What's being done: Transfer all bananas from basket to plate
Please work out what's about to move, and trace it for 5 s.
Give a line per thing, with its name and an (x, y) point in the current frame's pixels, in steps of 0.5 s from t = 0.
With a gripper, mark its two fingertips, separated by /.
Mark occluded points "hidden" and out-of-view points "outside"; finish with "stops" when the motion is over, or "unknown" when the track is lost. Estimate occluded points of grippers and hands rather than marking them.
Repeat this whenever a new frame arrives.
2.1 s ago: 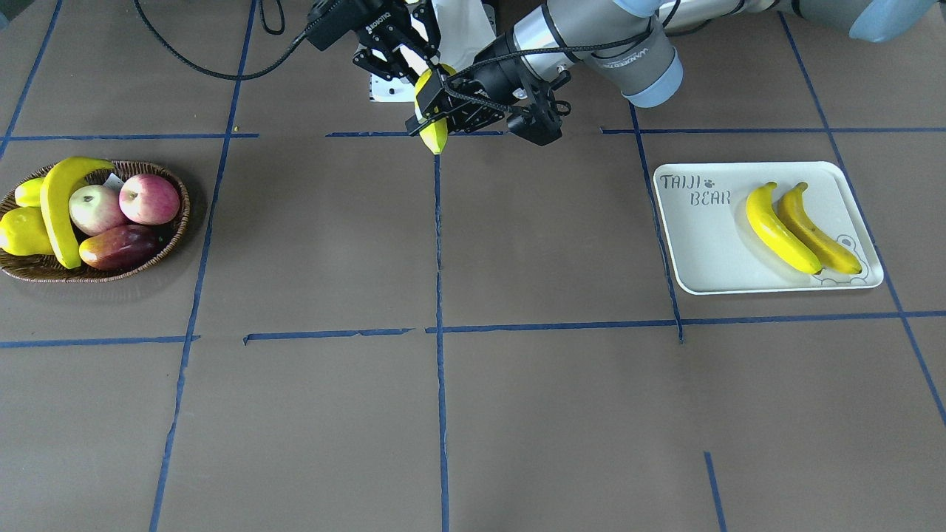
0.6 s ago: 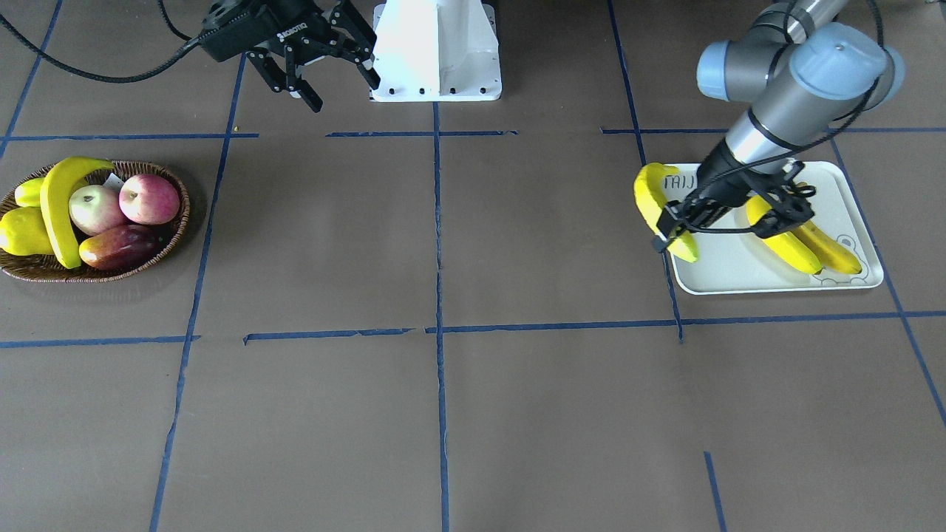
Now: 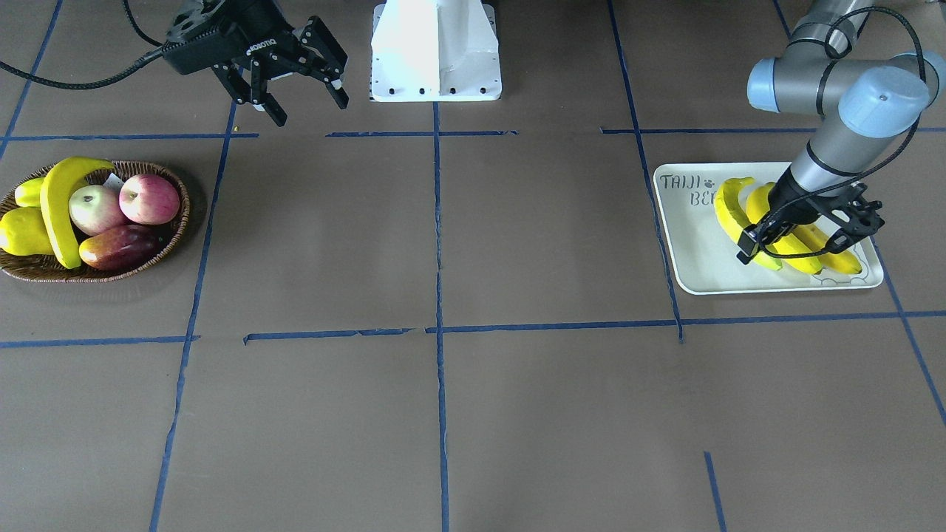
yellow banana: (741, 223) (746, 231) (751, 239) stops
yellow banana: (61, 207) (61, 207) (61, 207) (61, 207) (61, 207) (61, 207) (61, 207) (58, 207) (54, 206) (96, 212) (176, 223)
robot's left gripper: (753, 254)/(740, 261) (770, 253)/(753, 263) (781, 240)/(744, 257) (751, 219)/(714, 228) (734, 214)/(697, 222) (731, 212)/(694, 220) (730, 211)/(692, 219) (730, 211)/(693, 218) (730, 211)/(692, 218) (728, 210)/(691, 218) (709, 212)/(671, 218)
robot's right gripper: (344, 105)/(287, 122) (332, 112)/(275, 128) (270, 139)/(210, 151) (158, 149)/(99, 158) (89, 149)/(44, 149) (68, 160)/(38, 158) (63, 174)/(32, 169) (81, 176)/(49, 171) (81, 177)/(67, 175) (44, 168)/(33, 168) (103, 175)/(90, 181)

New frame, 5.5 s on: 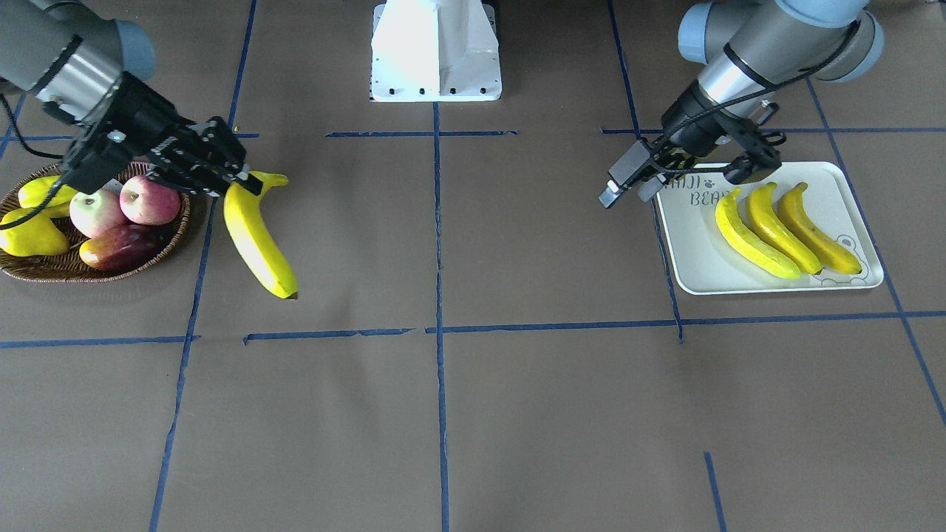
yellow banana: (256, 235) (357, 212) (430, 193) (438, 180) (441, 176) (448, 175) (468, 184) (489, 194) (576, 213) (672, 233) (702, 240)
robot's left gripper: (641, 200)/(605, 205) (551, 171)/(515, 176) (493, 160)/(456, 168) (478, 175)/(441, 184) (459, 176)/(420, 185) (448, 180)/(412, 187) (436, 190)/(422, 193) (461, 205)/(447, 208) (583, 242)/(568, 246) (686, 248)/(672, 254) (723, 243)/(703, 253)
robot's right gripper: (258, 190)/(242, 199) (389, 168)/(372, 180) (430, 151)/(413, 163) (434, 138)/(416, 151) (436, 133)/(418, 146) (436, 131)/(418, 144) (440, 119)/(411, 141) (436, 88)/(388, 124) (379, 88)/(325, 120) (347, 100)/(290, 130) (343, 104)/(286, 133)

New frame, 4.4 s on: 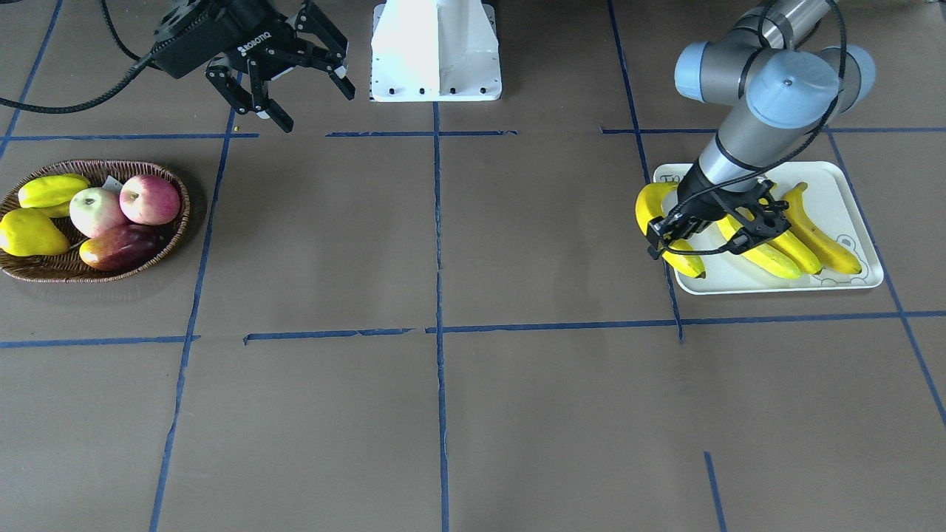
yellow banana: (664, 231) (694, 238) (716, 244) stops
robot's left gripper: (666, 250)/(652, 256) (713, 244)/(700, 251) (742, 233)/(702, 252) (790, 234)/(744, 248) outside/(887, 231) outside outside outside outside stops
robot's right gripper: (351, 96)/(295, 127) (344, 103)/(287, 132) (324, 114)/(265, 141) (200, 159)/(130, 181) (29, 193)/outside outside outside outside outside outside outside

